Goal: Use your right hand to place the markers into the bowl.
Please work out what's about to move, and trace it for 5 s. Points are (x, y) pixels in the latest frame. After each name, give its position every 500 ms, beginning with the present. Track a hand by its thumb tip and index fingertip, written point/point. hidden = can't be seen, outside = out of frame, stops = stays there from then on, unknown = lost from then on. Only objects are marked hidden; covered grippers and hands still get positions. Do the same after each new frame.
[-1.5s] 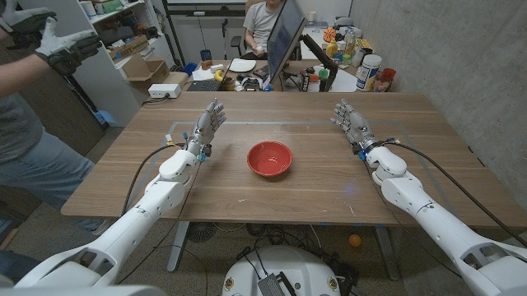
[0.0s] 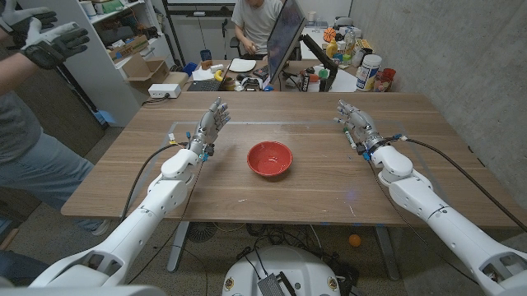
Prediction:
right robot hand: (340, 101)/(338, 104) (337, 103)/(338, 103) (334, 106)/(337, 102) (331, 108)/(336, 102) (328, 110)/(335, 102) (326, 112)/(335, 102) (324, 115)/(336, 103) (325, 117)/(338, 104) (326, 120)/(341, 106) (328, 121)/(344, 107) (331, 124)/(344, 109)
gloved human hand on the right: (35, 19)/(77, 25) (46, 20)/(79, 26) (57, 22)/(80, 28) (66, 23)/(82, 29) (69, 25)/(83, 30) (71, 28)/(85, 32) (75, 33)/(88, 36) (79, 37)/(93, 41) (84, 40)/(98, 45) (86, 44)/(100, 49) (88, 48)/(103, 53)

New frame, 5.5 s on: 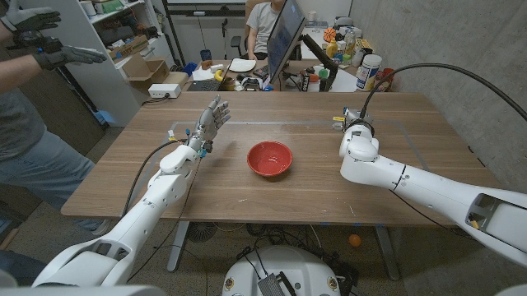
right robot hand: (333, 125)/(345, 110) (336, 127)/(346, 112) (337, 129)/(344, 113) (337, 132)/(343, 116) (338, 133)/(344, 119) (339, 135)/(344, 122) (339, 138)/(344, 125) (340, 139)/(345, 128) (343, 140)/(346, 132) stops
gloved human hand on the right: (92, 51)/(106, 57) (96, 56)/(107, 62) (97, 58)/(109, 64) (101, 63)/(112, 70) (101, 64)/(112, 70) (101, 65)/(112, 71) (103, 68)/(115, 75) (104, 71)/(117, 80) (104, 74)/(116, 84) (102, 74)/(115, 85) (99, 71)/(112, 81)

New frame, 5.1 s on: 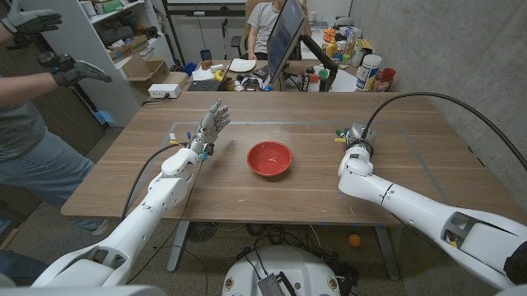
green-capped marker: (347, 139) (347, 134) (347, 130) (346, 126) (344, 122) (340, 122) (333, 123) (323, 125) (310, 128) (298, 131) (286, 134)
right robot hand: (346, 141)/(348, 136) (345, 136)/(348, 131) (345, 132)/(348, 127) (344, 127)/(348, 122) (341, 124)/(346, 119) (337, 123)/(343, 118) (331, 124)/(336, 118) (322, 126)/(327, 120) (310, 129)/(315, 123) (297, 132)/(304, 125) (285, 135)/(291, 128)
gloved human hand on the left: (17, 0)/(54, 11) (15, 0)/(53, 9) (13, 0)/(51, 7) (12, 0)/(51, 7) (12, 0)/(51, 6) (11, 0)/(51, 6) (10, 0)/(50, 5) (10, 0)/(49, 5) (9, 0)/(49, 5) (8, 0)/(47, 6) (5, 0)/(45, 6)
gloved human hand on the right: (99, 70)/(112, 80) (94, 63)/(107, 73) (89, 57)/(102, 67) (79, 51)/(93, 61) (67, 46)/(80, 56) (56, 44)/(68, 53) (46, 41)/(58, 49) (37, 38)/(50, 45) (29, 36)/(42, 42) (23, 35)/(37, 39) (23, 35)/(37, 39)

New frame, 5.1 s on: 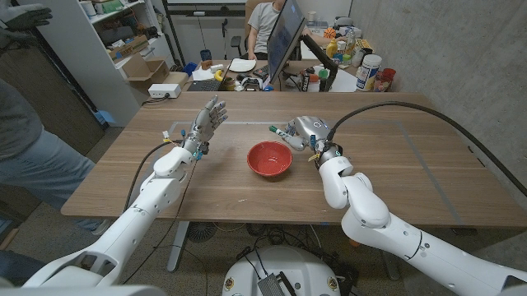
green-capped marker: (284, 135) (274, 139) (266, 142) (263, 145) (262, 148) (263, 149) (265, 148) (267, 149) (269, 153) (272, 160) (272, 161)
right robot hand: (282, 136)/(289, 129) (274, 141)/(279, 133) (266, 143)/(271, 137) (262, 145)/(267, 139) (261, 148)/(265, 142) (262, 150)/(265, 144) (266, 150)/(266, 143) (269, 152)/(267, 144) (271, 155)/(269, 145) stops
gloved human hand on the right: (23, 35)/(37, 39) (25, 36)/(39, 42) (34, 41)/(48, 47) (41, 46)/(53, 52) (42, 47)/(55, 53) (43, 47)/(56, 53) (43, 48)/(57, 54) (45, 52)/(58, 57) (45, 53)/(60, 58) (45, 53)/(60, 58) (40, 46)/(54, 53)

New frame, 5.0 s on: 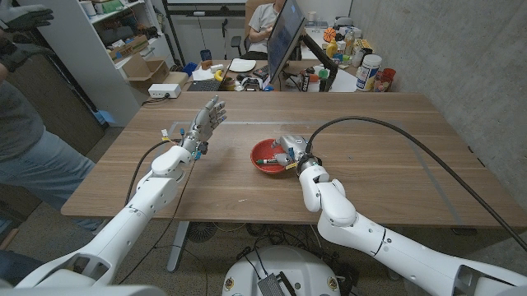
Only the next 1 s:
right robot hand: (274, 155)/(272, 146) (275, 148)/(273, 140) (276, 141)/(273, 134)
gloved human hand on the right: (40, 46)/(54, 53) (31, 38)/(48, 43) (26, 31)/(43, 35)

